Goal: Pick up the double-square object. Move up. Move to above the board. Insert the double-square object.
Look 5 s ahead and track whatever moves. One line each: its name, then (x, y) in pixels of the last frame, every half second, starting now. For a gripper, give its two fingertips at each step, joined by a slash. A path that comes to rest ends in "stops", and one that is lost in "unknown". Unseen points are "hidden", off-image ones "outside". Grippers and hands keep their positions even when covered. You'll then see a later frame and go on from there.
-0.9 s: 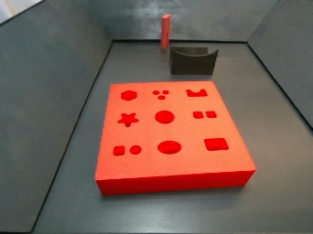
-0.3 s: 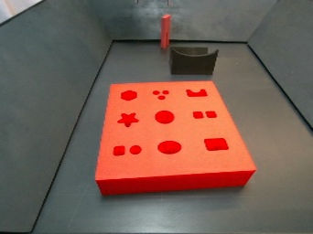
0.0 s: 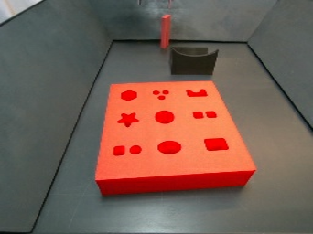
red double-square peg: (165, 32) (165, 32) (165, 32) (163, 31) (162, 31) (162, 26) (171, 11) (177, 0) (171, 0) (165, 0) (155, 0)
gripper: (169, 8)/(142, 5) (176, 20)/(152, 15) (177, 26)/(154, 21) (170, 24)/(160, 22) (170, 24)/(160, 21) (170, 17)/(159, 15) (178, 0)/outside outside outside outside outside

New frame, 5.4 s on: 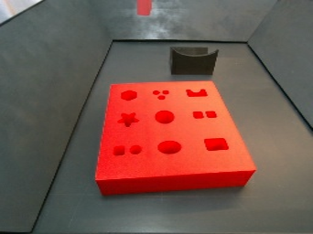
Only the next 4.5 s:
red double-square peg: (144, 0) (164, 11) (176, 26) (178, 46) (183, 68) (192, 76) (200, 82) (208, 88) (213, 91) (206, 91)
gripper: outside outside outside (193, 27)/(172, 22) (197, 60)/(183, 52) (192, 64)/(186, 54) (202, 74)/(196, 64) (219, 79)/(212, 69) (222, 83)/(214, 73) (209, 87)/(203, 77)

